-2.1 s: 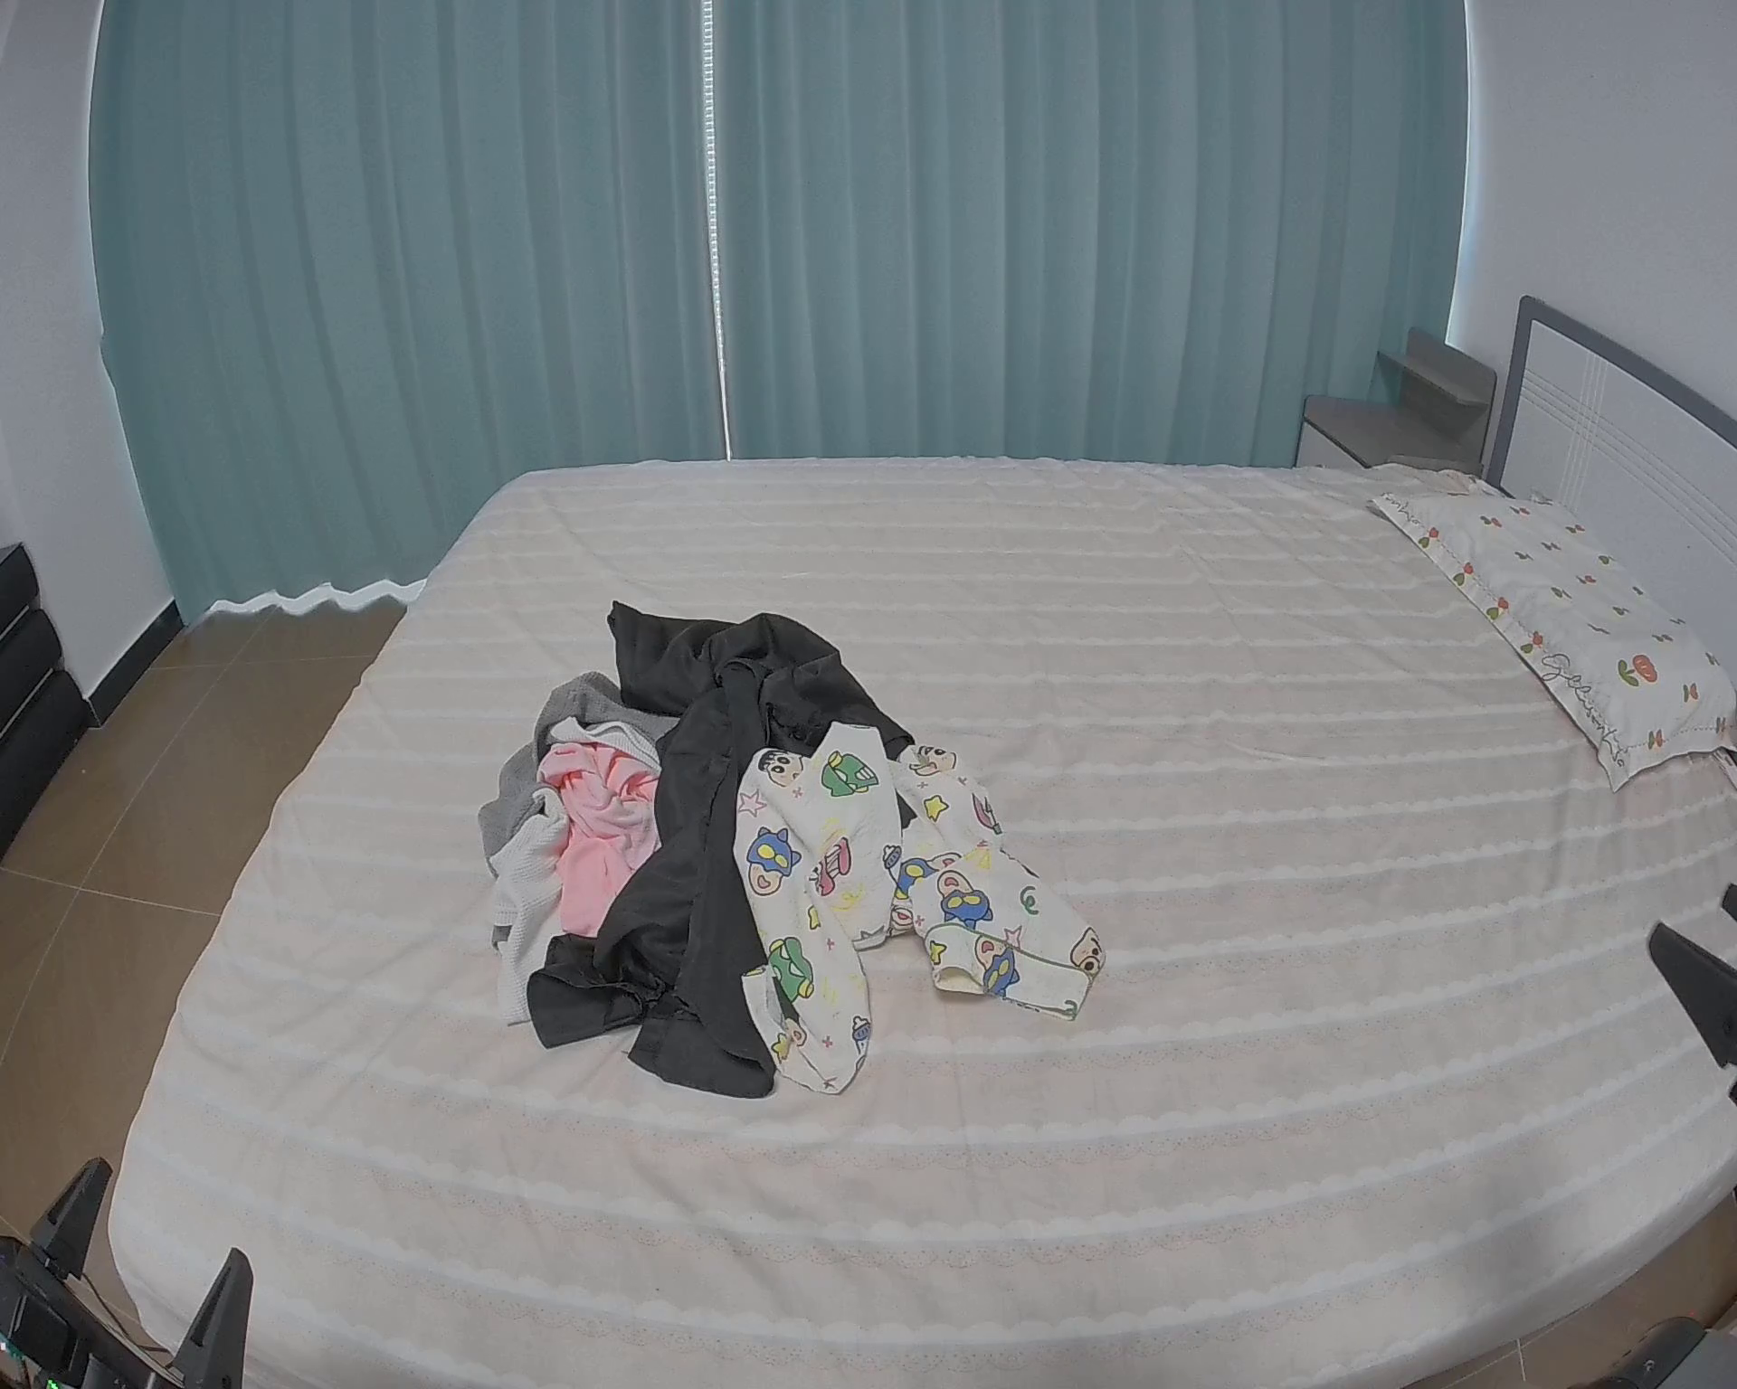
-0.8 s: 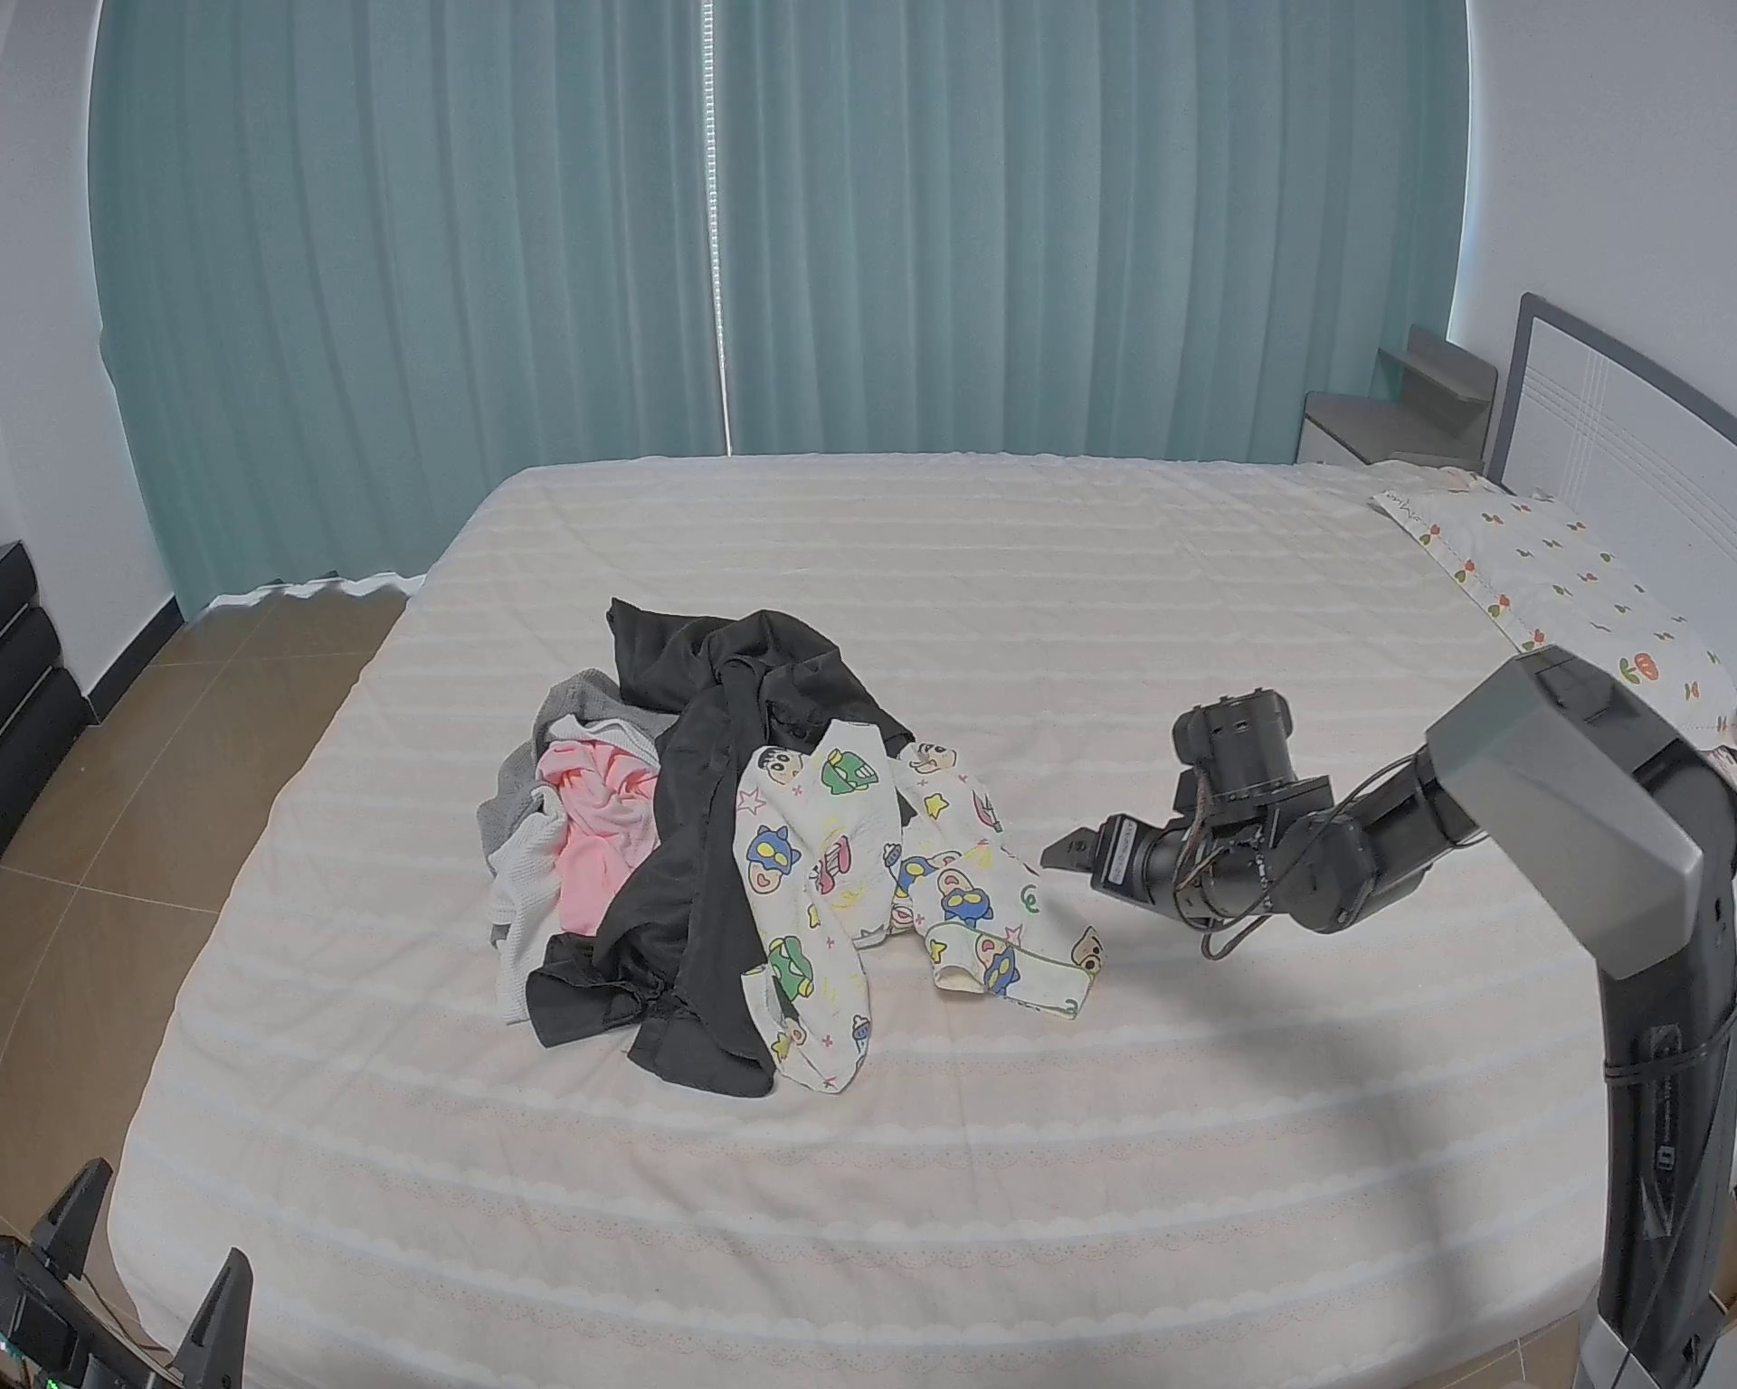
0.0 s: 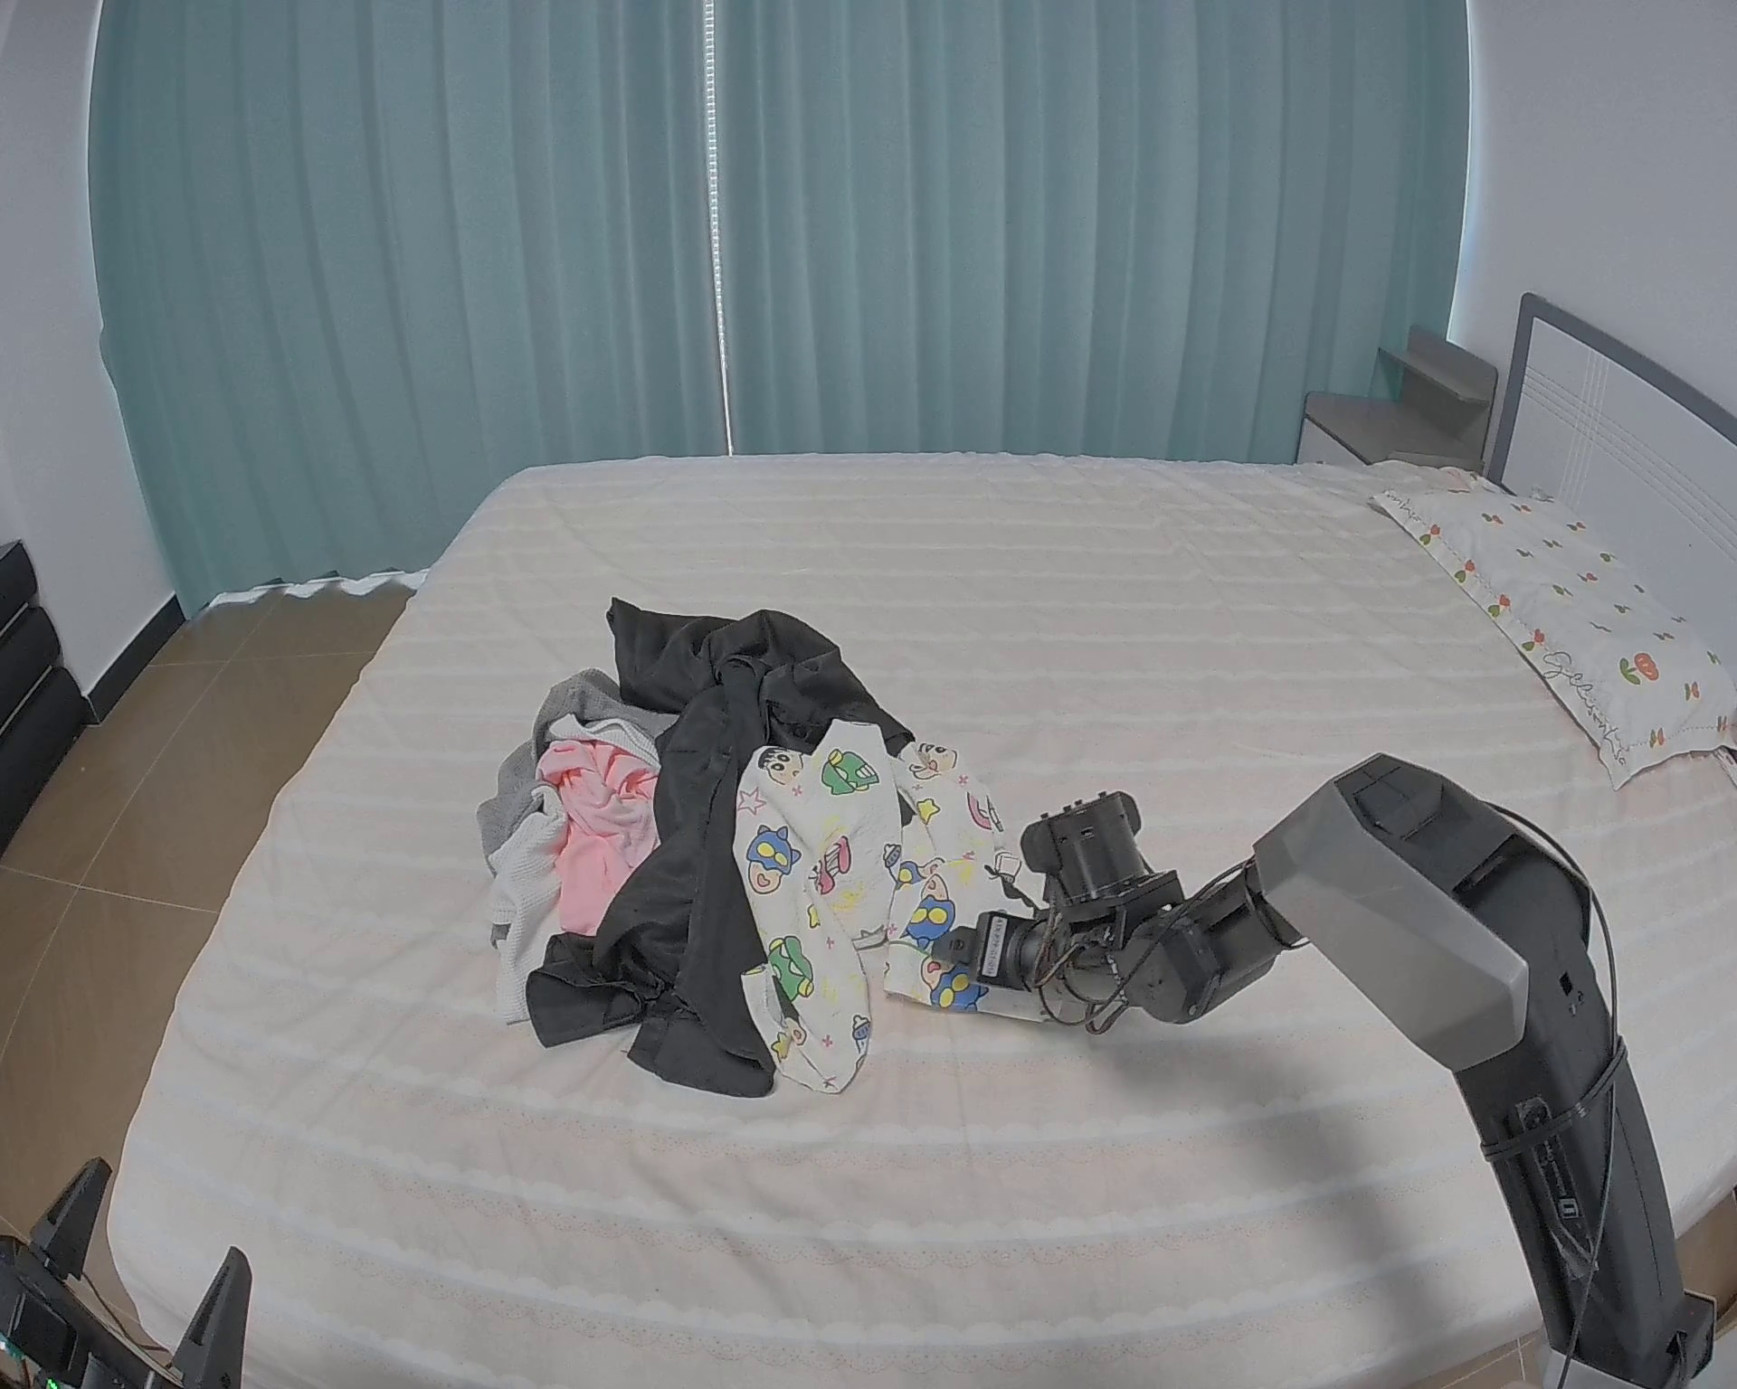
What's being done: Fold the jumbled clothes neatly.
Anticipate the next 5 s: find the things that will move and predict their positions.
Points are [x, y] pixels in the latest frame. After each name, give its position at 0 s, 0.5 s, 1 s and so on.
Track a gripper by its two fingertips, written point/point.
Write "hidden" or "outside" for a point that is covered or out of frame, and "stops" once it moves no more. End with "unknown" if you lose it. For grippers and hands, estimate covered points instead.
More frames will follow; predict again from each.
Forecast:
white cartoon-print pajama shirt: [879, 893] [884, 893] [904, 903] [977, 939] [1106, 981] [1136, 932] [1123, 913] [1117, 893] [1117, 885] [1120, 883] [1128, 915]
robot's left gripper: [109, 1166]/[237, 1251] [109, 1166]/[237, 1251] [108, 1166]/[237, 1251] [101, 1157]/[235, 1250] outside/[64, 1069] [417, 987]/[519, 1108] [720, 1080]/[826, 1166] [829, 1107]/[934, 1181] [822, 1070]/[923, 1143] [868, 1051]/[951, 1095] [868, 1051]/[872, 1052]
robot's right gripper: [947, 949]/[1034, 968] [1005, 951]/[1010, 953] [1064, 1011]/[1069, 1012] [1149, 928]/[1154, 930] [1263, 756]/[1265, 758] [1275, 672]/[1275, 675] [1221, 630]/[1221, 633] [1191, 608]/[1192, 612] [1201, 584]/[1201, 588] [1205, 576]/[1206, 581] [1273, 570]/[1274, 575]

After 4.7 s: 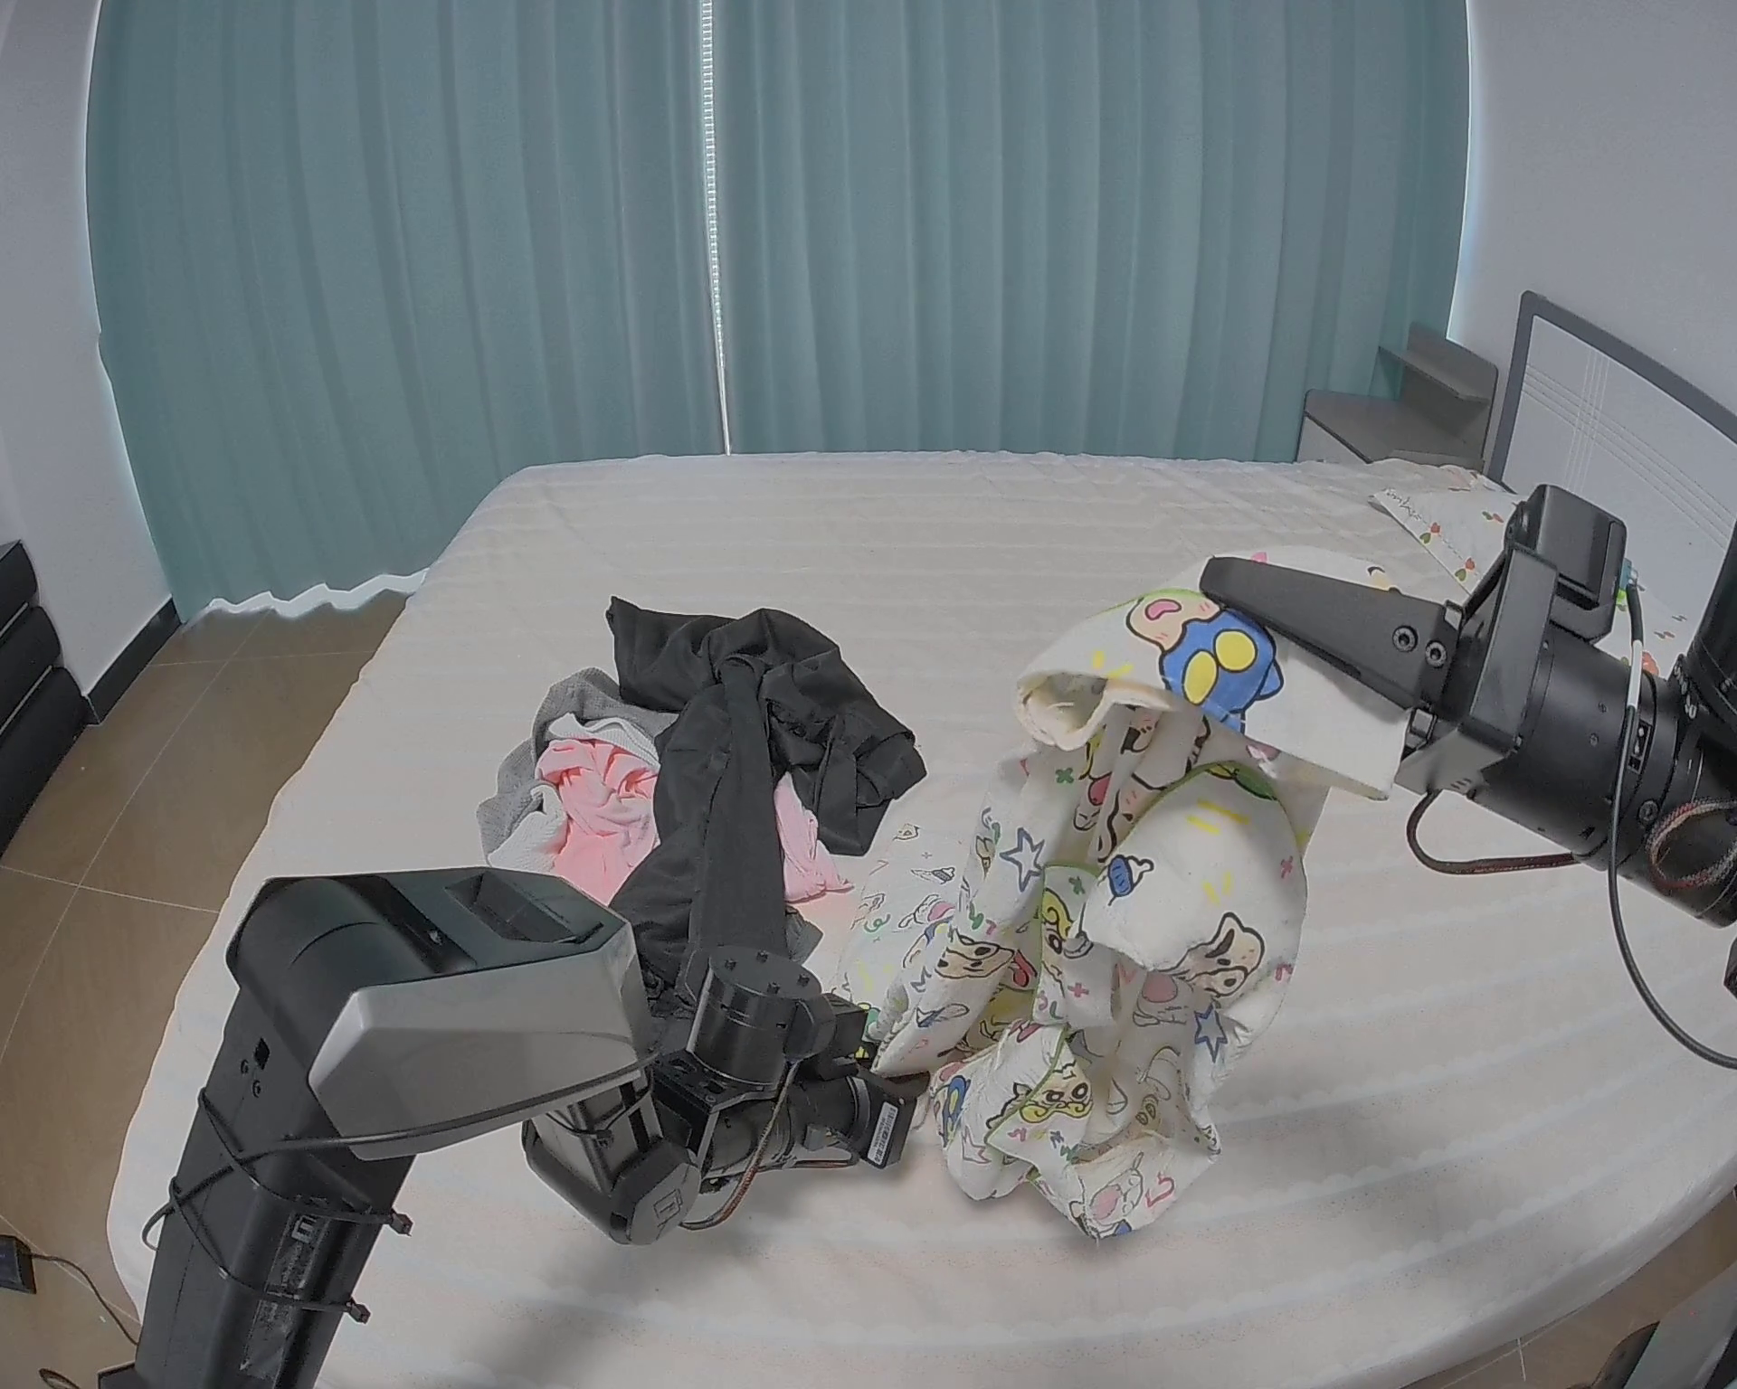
white cartoon-print pajama shirt: [1121, 882] [1133, 937] [1074, 912] [970, 805] [907, 770] [909, 833] [930, 839] [939, 839] stops
robot's left gripper: [898, 1069]/[910, 1075] [830, 999]/[834, 1000] [651, 740]/[656, 738] [446, 414]/[451, 409] [399, 569]/[403, 565] [404, 639]/[409, 634] [384, 631]/[388, 627] [398, 613]/[402, 607] [396, 602]/[400, 596] [422, 594]/[426, 589] [444, 589]/[448, 583]
robot's right gripper: [1218, 568]/[1218, 574] [1309, 617]/[1311, 622] [1388, 693]/[1390, 697] [1458, 422]/[1460, 428] [1450, 477]/[1451, 483] [1411, 531]/[1413, 537] [1466, 489]/[1466, 495] [1502, 474]/[1501, 480] [1505, 458]/[1504, 464] [1486, 471]/[1486, 477] [1492, 451]/[1492, 458]

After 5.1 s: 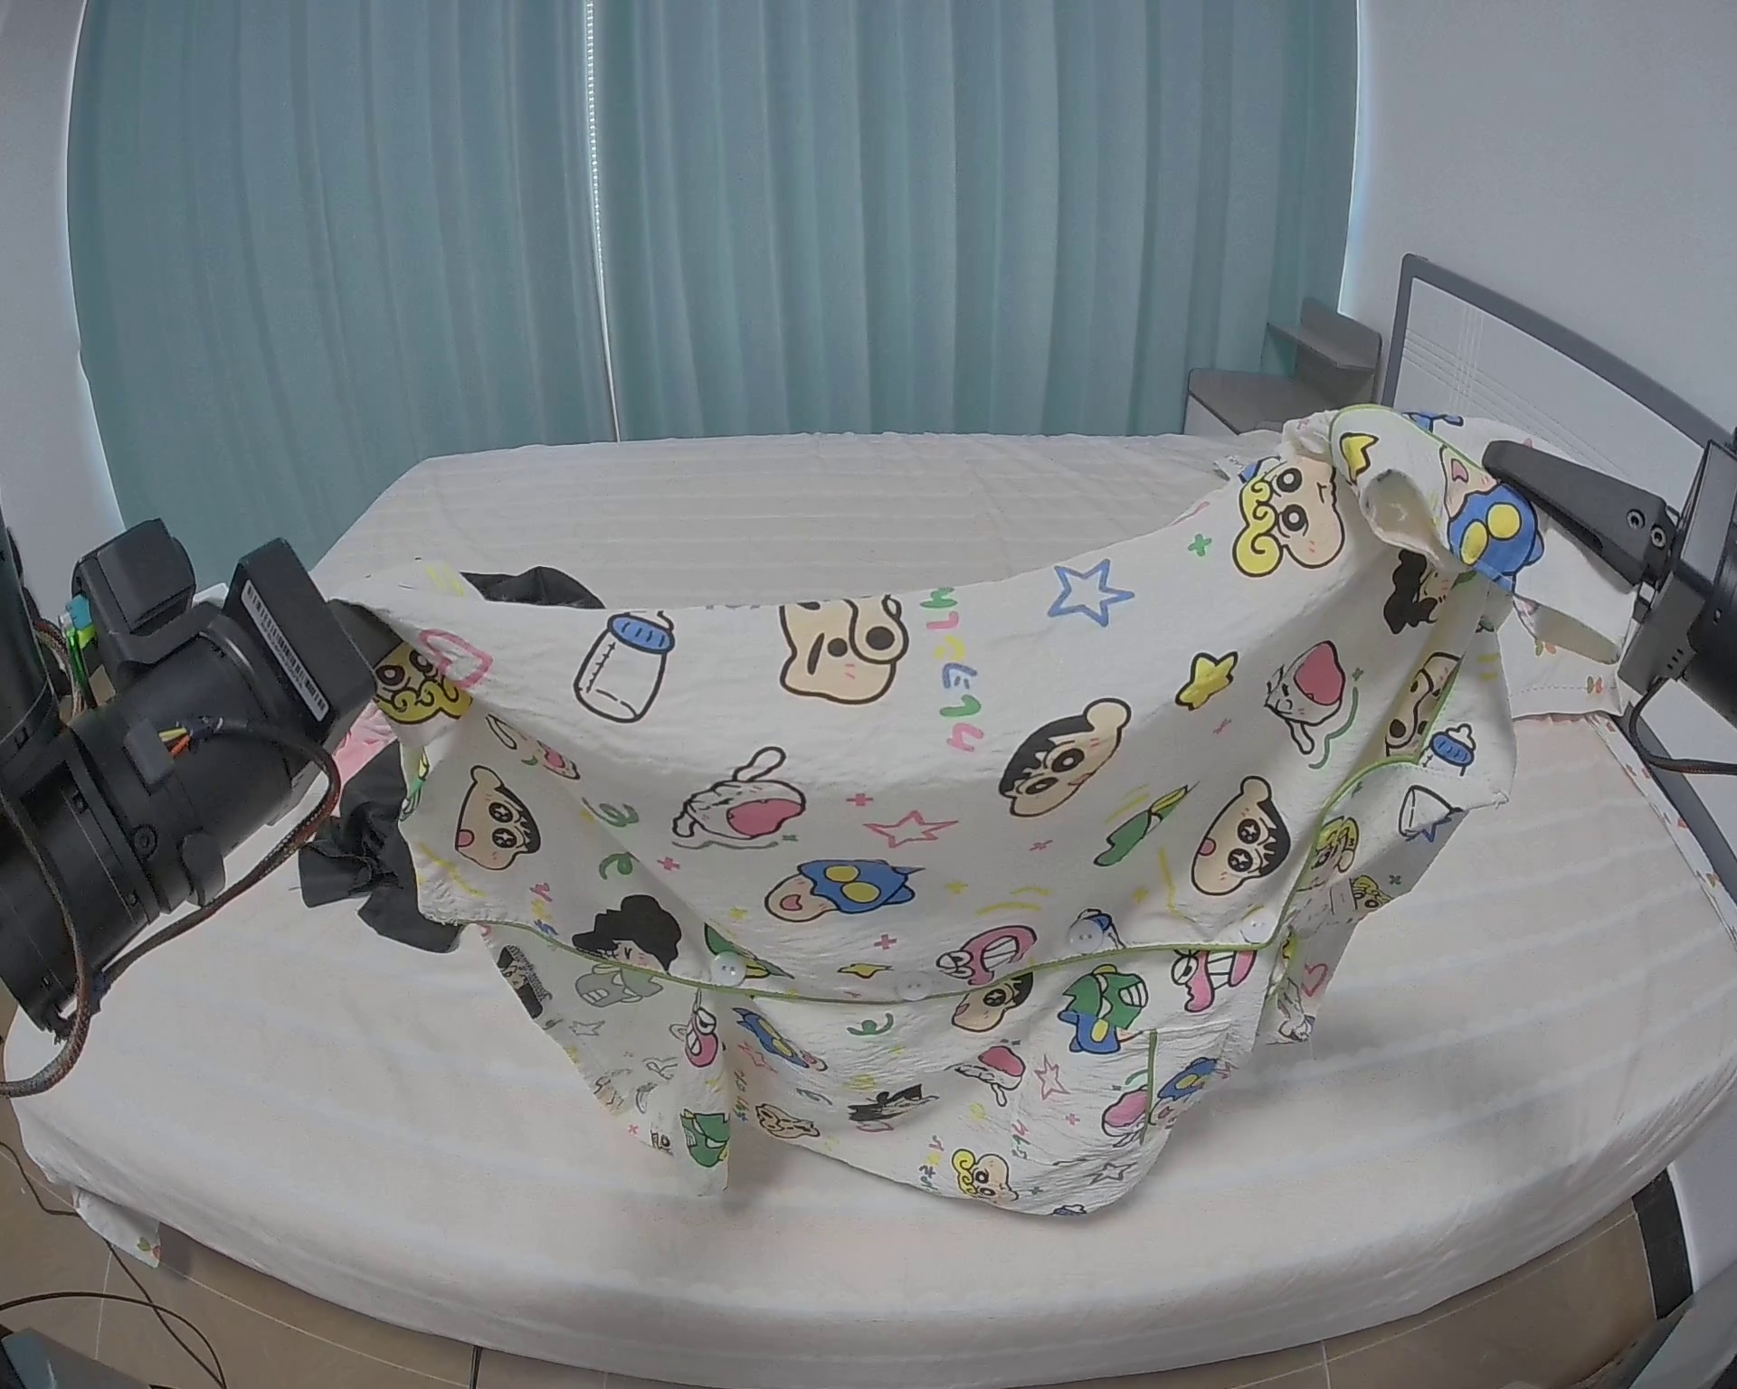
white cartoon-print pajama shirt: [955, 833] [961, 829] [965, 817] [948, 802] [919, 941] [925, 953] [954, 943] [953, 948] [937, 958] [937, 980] [952, 1024]
robot's left gripper: [446, 590]/[450, 585] [443, 599]/[448, 593] [414, 608]/[418, 603] [252, 559]/[254, 552] [167, 621]/[168, 615] [290, 741]/[293, 737] [378, 759]/[382, 756] [381, 723]/[385, 720] [327, 700]/[332, 698] [399, 705]/[405, 702] [536, 742]/[541, 740]
robot's right gripper: [1494, 449]/[1494, 456] [1506, 443]/[1506, 450] [1548, 460]/[1547, 467] [1704, 496]/[1699, 501] [1709, 594]/[1705, 597] [1602, 672]/[1600, 674] [1545, 704]/[1544, 706] [1524, 642]/[1525, 644] [1492, 652]/[1493, 654] [1457, 658]/[1459, 660] [1404, 681]/[1406, 683]

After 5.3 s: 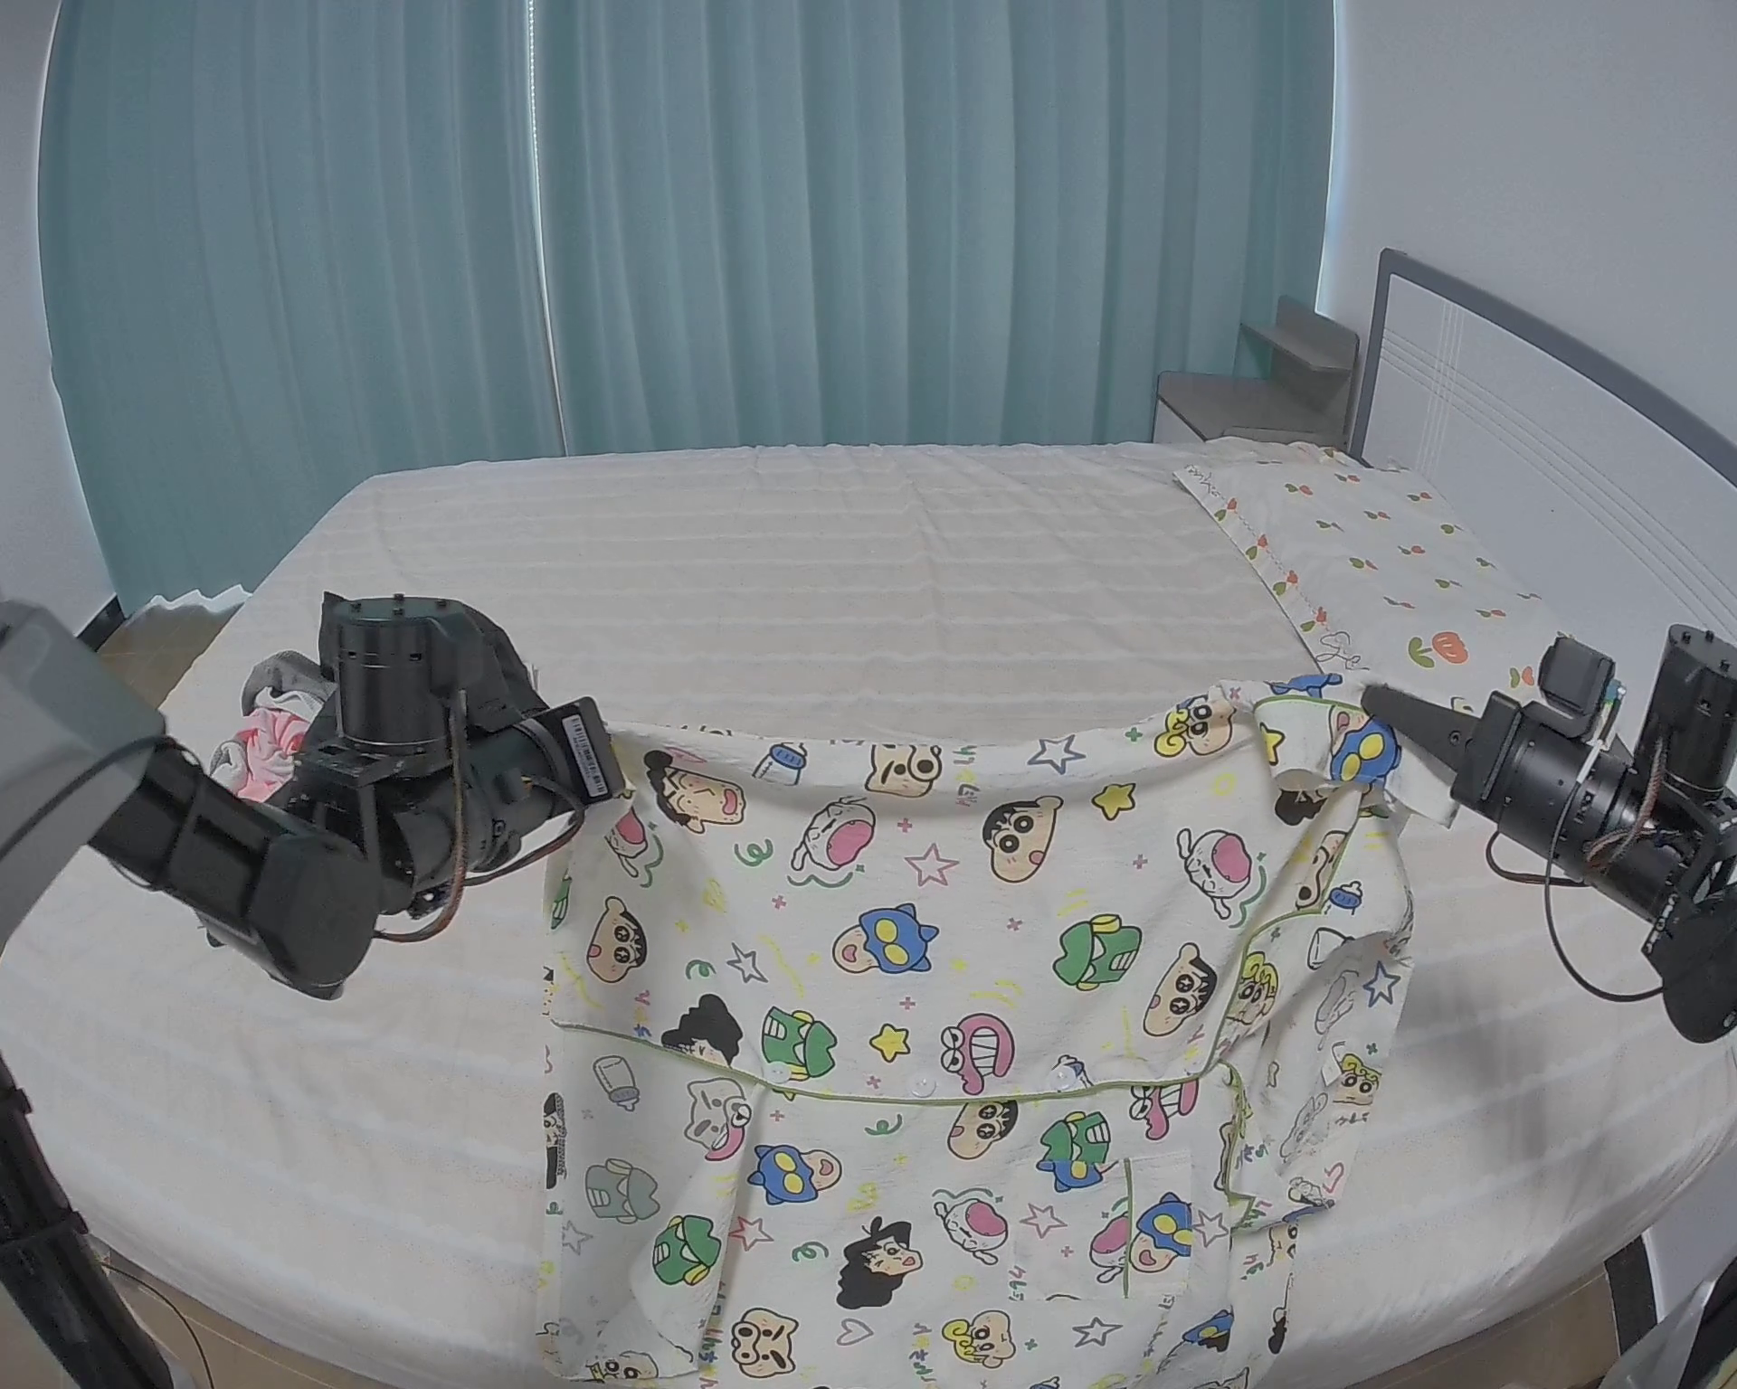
white cartoon-print pajama shirt: [958, 1053] [953, 1073] [947, 1094] [942, 1115] [942, 1115] [942, 1115] [942, 1115] [942, 1115] [952, 1114] [974, 1108] [991, 1101]
robot's left gripper: [606, 742]/[611, 740] [655, 768]/[660, 766] [588, 816]/[680, 783] [524, 836]/[617, 794] [518, 887]/[603, 820] [535, 936]/[601, 838] [540, 956]/[607, 857] [541, 960]/[608, 861] [542, 970]/[610, 873] [550, 985]/[618, 891] [574, 1028]/[653, 942]
robot's right gripper: [1364, 702]/[1366, 704] [1277, 744]/[1280, 746] [1183, 771]/[1246, 813] [1266, 757]/[1316, 825] [1309, 899]/[1366, 948] [1300, 1007]/[1365, 1021] [1251, 1034]/[1319, 1037] [1287, 1035]/[1290, 1036] [1348, 996]/[1351, 997] [1397, 977]/[1400, 979] [1416, 961]/[1419, 962]

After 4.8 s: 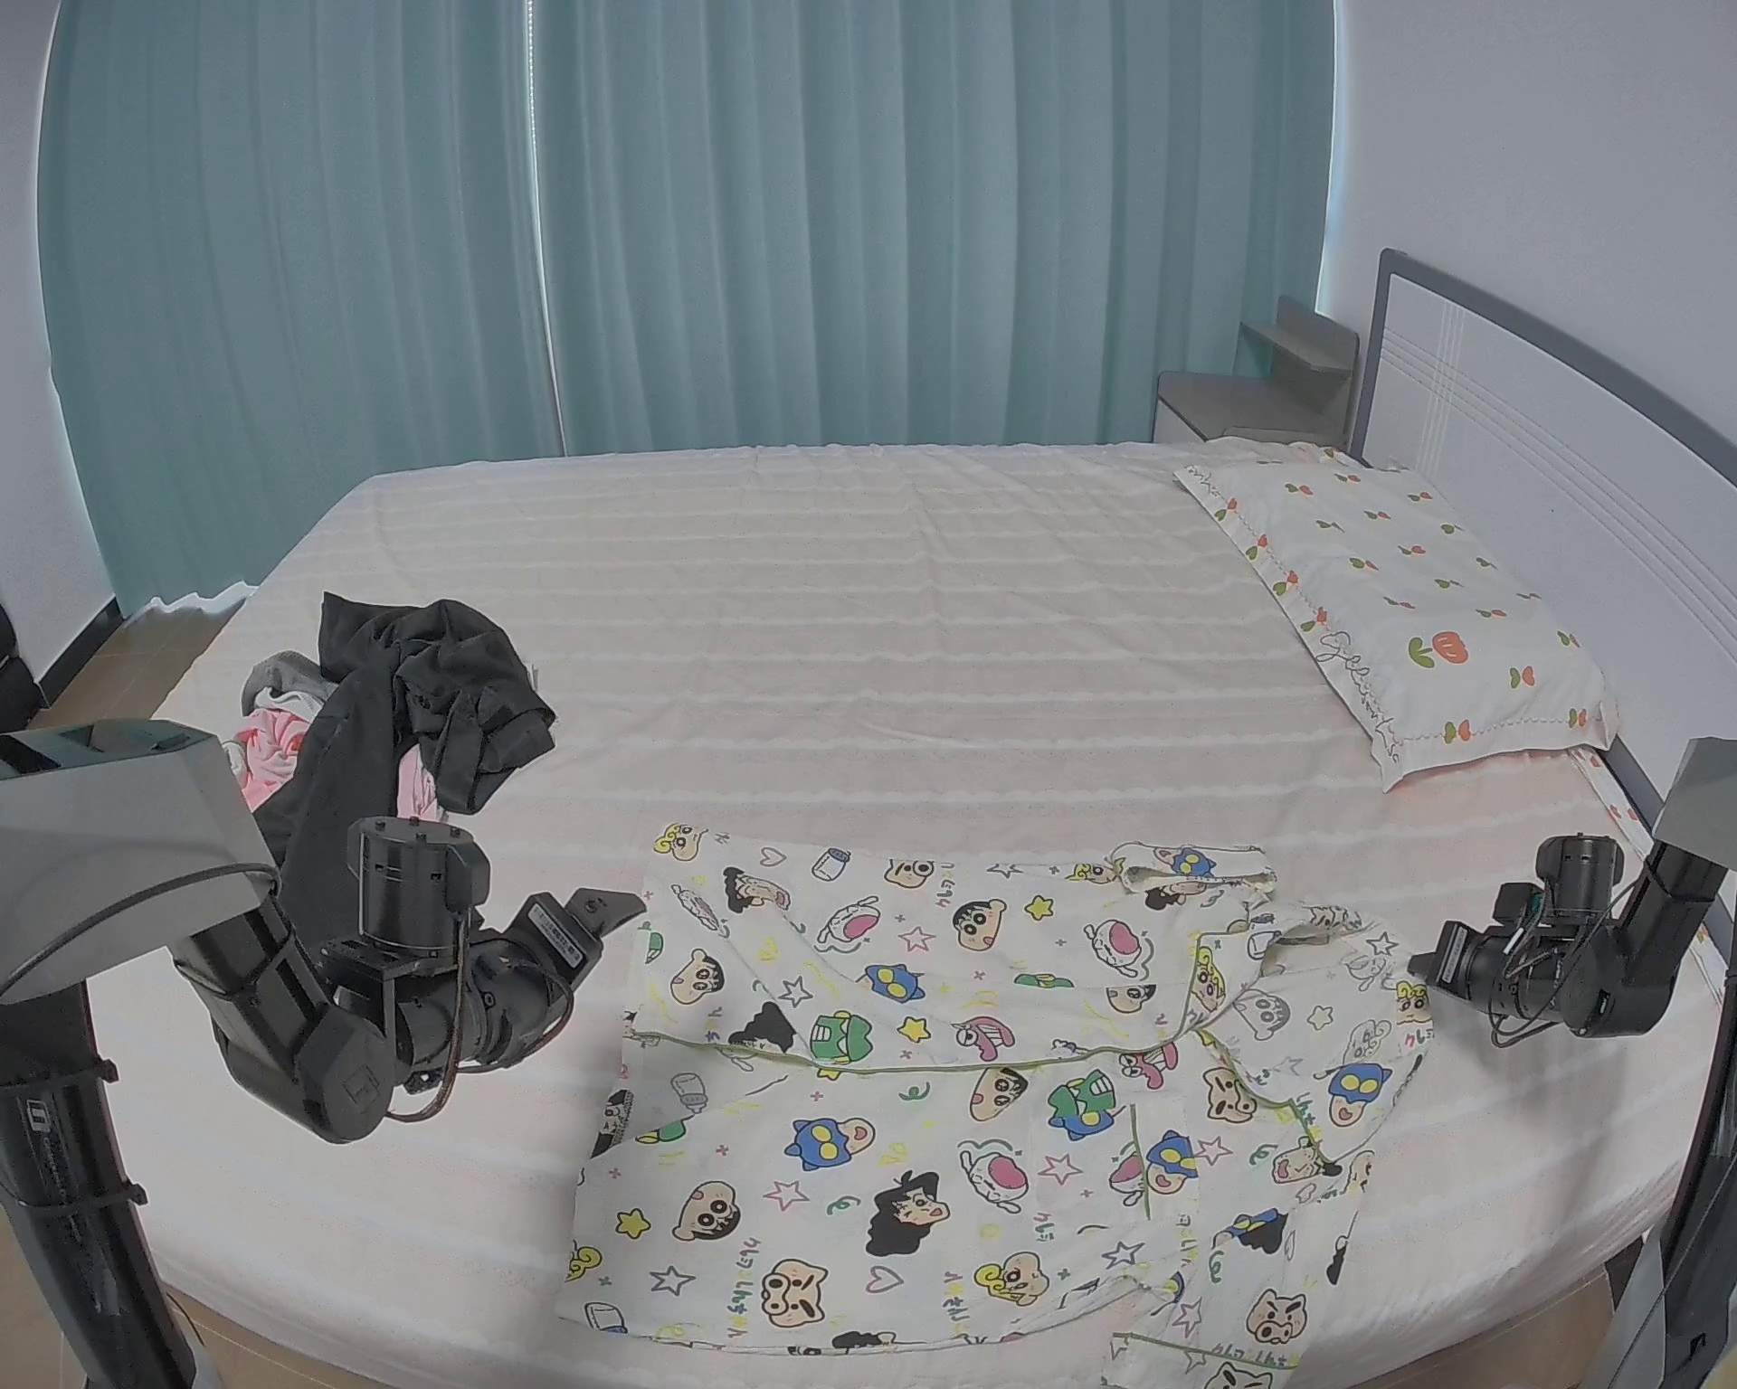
robot's left gripper: [567, 1007]/[640, 915] [577, 1101]/[673, 1033] [603, 1134]/[711, 1083] [625, 1134]/[741, 1095] [671, 1167]/[791, 1135] [731, 1245]/[852, 1242] [674, 1186]/[793, 1174] [605, 1129]/[719, 1098] [604, 1131]/[719, 1102] [678, 1185]/[804, 1172] [742, 1243]/[864, 1255]
robot's right gripper: [1415, 962]/[1418, 964] [1386, 948]/[1442, 975] [1373, 949]/[1439, 981] stops

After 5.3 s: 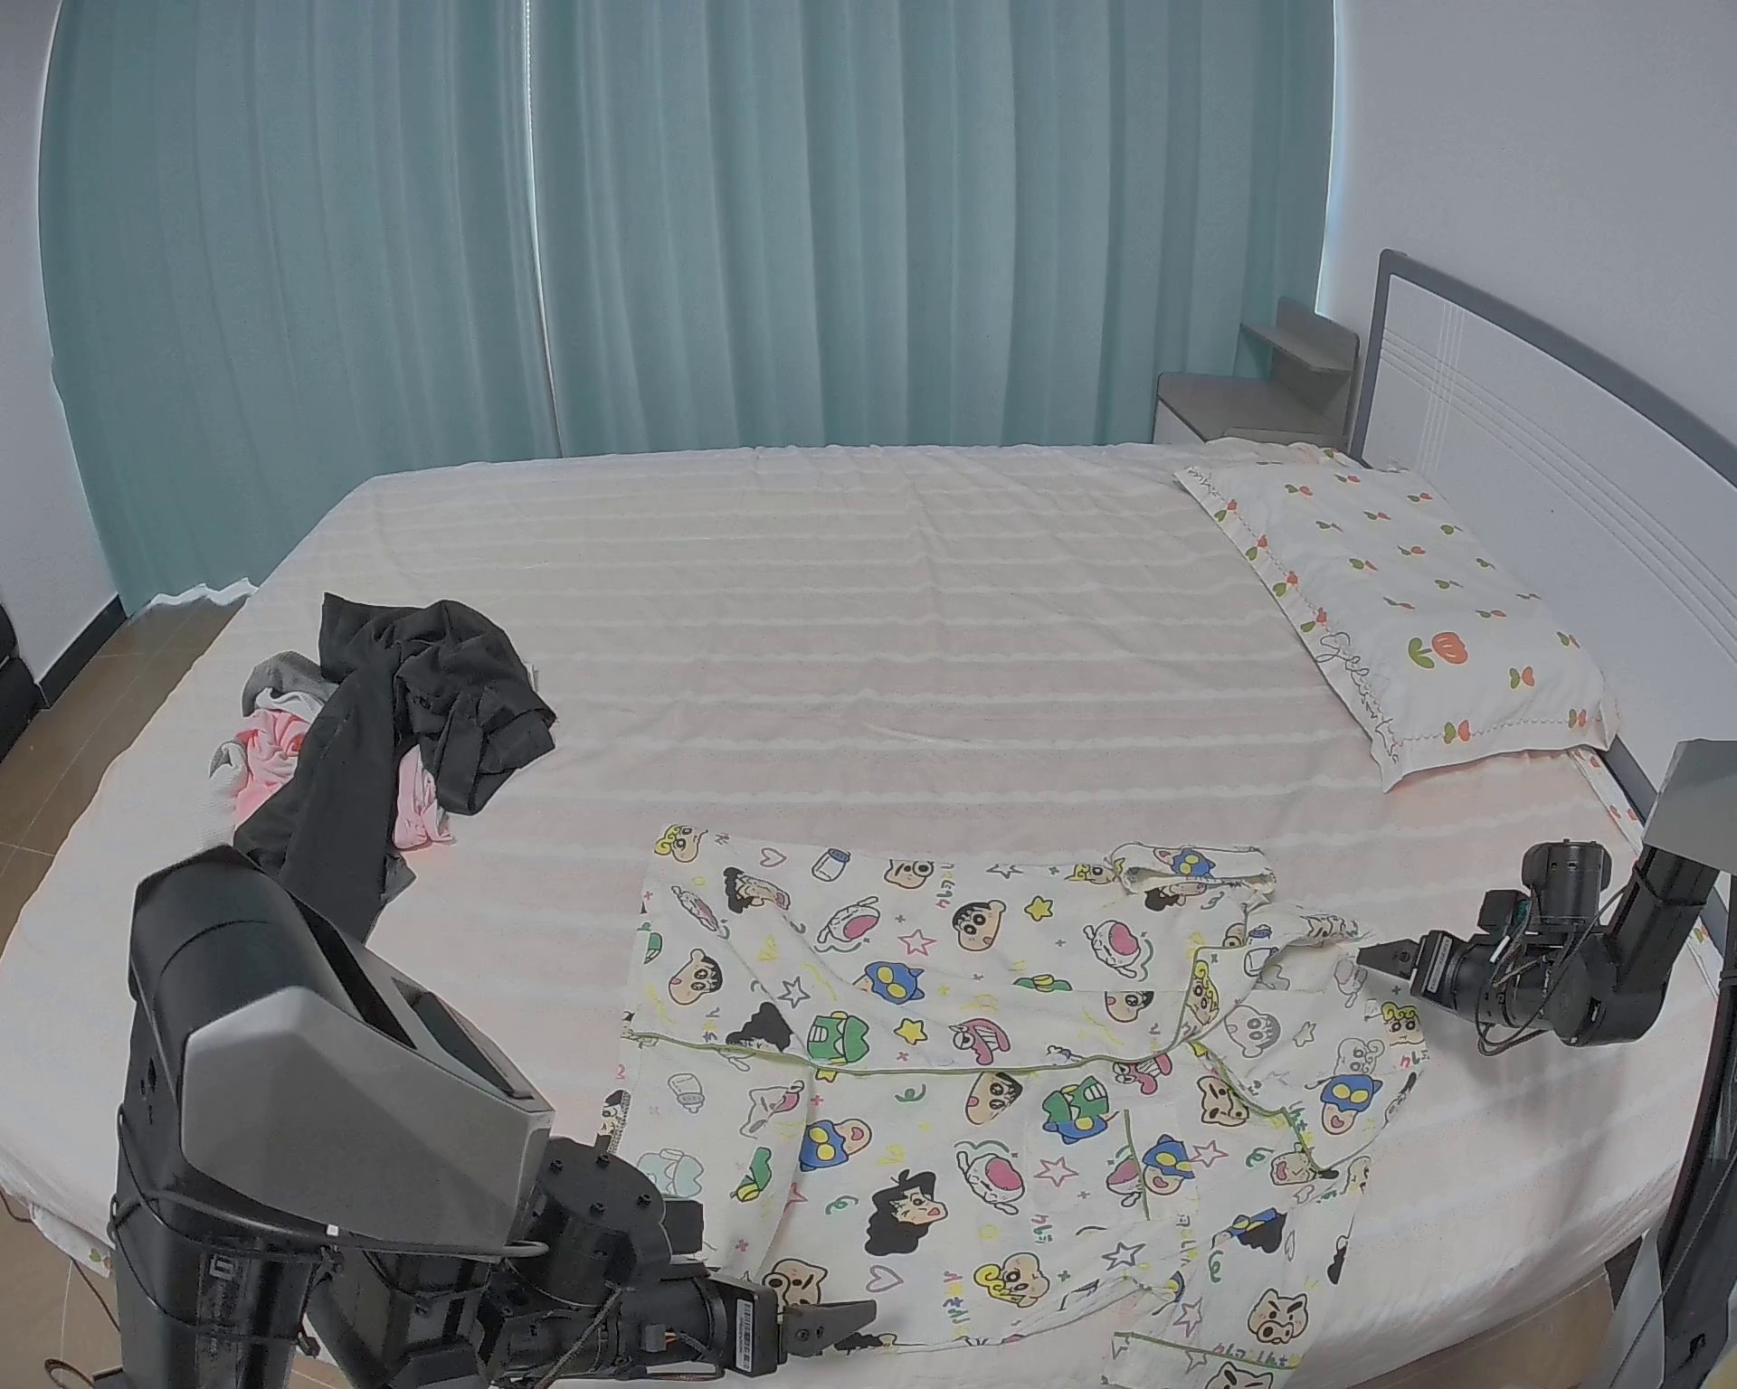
robot's left gripper: [745, 1277]/[867, 1306] [755, 1274]/[873, 1269] [727, 1231]/[838, 1186] [680, 1160]/[795, 1107] [650, 1068]/[761, 1013] [589, 1028]/[717, 1013] [580, 1035]/[697, 1017] [589, 1057]/[689, 1028] [609, 1068]/[703, 1033] [636, 1082]/[729, 1046] [649, 1047]/[744, 1014]

